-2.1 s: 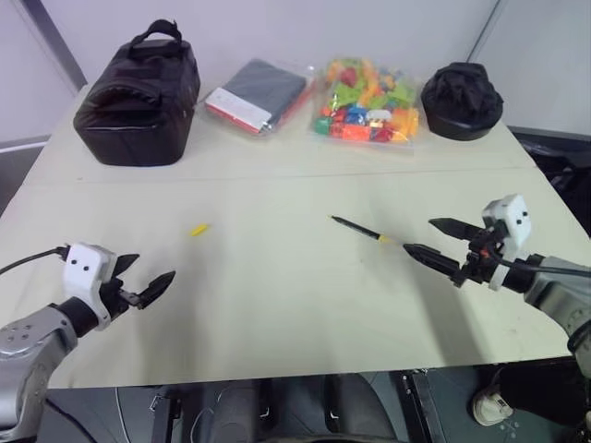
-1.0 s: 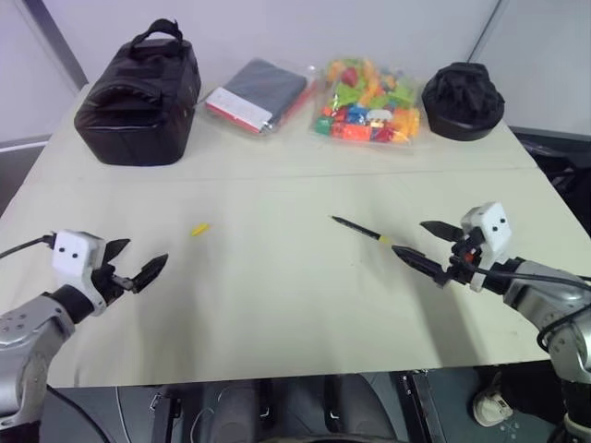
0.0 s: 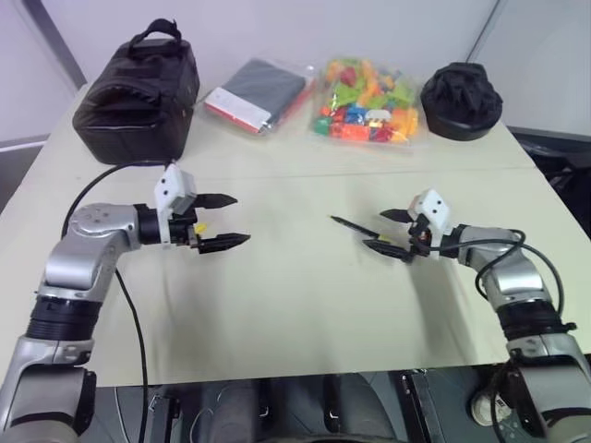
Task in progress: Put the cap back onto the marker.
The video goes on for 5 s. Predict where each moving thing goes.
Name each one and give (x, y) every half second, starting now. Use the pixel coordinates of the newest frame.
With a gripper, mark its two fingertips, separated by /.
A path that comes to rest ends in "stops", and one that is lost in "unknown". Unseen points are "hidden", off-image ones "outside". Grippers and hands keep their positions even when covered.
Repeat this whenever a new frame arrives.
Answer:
black marker with yellow end: (359, 229) (359, 229) (359, 229) (359, 229) (356, 230) (349, 228) (338, 225) (326, 221) (329, 220) (332, 218) (340, 207)
yellow marker cap: (199, 230) (199, 230) (199, 230) (199, 230) hidden hidden hidden (199, 230) (198, 229) (196, 225) (212, 211)
left gripper: (237, 200)/(250, 236) (236, 203)/(250, 238) (237, 209)/(252, 243) (239, 213)/(255, 246) (242, 215)/(259, 248) (229, 214)/(246, 245) (207, 213)/(226, 240) (184, 212)/(206, 235) (191, 216)/(208, 236) (200, 222)/(203, 228) (217, 207)/(220, 214)
right gripper: (380, 213)/(362, 241) (357, 203)/(342, 232) (351, 211)/(338, 239) (346, 215)/(336, 240) (343, 223)/(340, 232) (336, 223)/(335, 229) (326, 220)/(325, 227) (315, 217)/(315, 225) (318, 217)/(318, 224) (321, 214)/(321, 222) (329, 203)/(329, 210)

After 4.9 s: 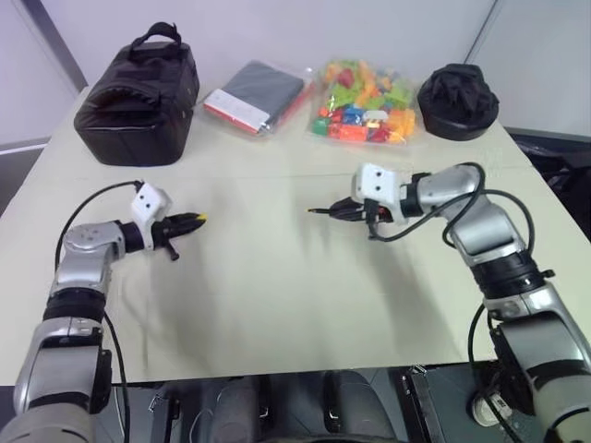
black marker with yellow end: (340, 212) (342, 188) (338, 189) (336, 188) (334, 188) (333, 188) (332, 188) (331, 191) (330, 192) stops
yellow marker cap: (198, 219) (269, 181) (282, 185) (283, 185) (288, 186) (288, 186) (284, 185) (289, 188) (294, 190) stops
left gripper: (203, 215)/(206, 221) (273, 177)/(275, 186) (287, 180)/(288, 190) (287, 181)/(289, 190) (292, 181)/(294, 190) (292, 181)/(294, 191) (288, 181)/(290, 190) (294, 184)/(296, 193) (299, 187)/(300, 196) stops
right gripper: (329, 208)/(329, 215) (328, 184)/(328, 192) (325, 184)/(325, 193) (323, 184)/(323, 192) (321, 184)/(321, 192) (320, 185)/(320, 192) (319, 185)/(319, 192) (319, 187)/(319, 194) stops

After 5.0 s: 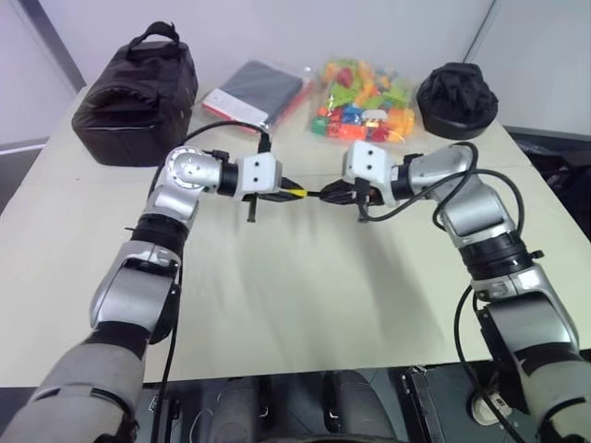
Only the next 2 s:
black marker with yellow end: (331, 196) (331, 197) (331, 197) (365, 193) (406, 196)
yellow marker cap: (297, 193) (298, 195) (298, 194) (335, 186) (380, 180)
left gripper: (303, 189)/(304, 197) (304, 191)/(305, 199) (308, 191)/(307, 209) (274, 167)/(284, 196) (234, 158)/(257, 188)
right gripper: (319, 191)/(319, 198) (319, 193)/(319, 201) (318, 193)/(318, 200) (355, 188)/(353, 195) (395, 188)/(392, 193)

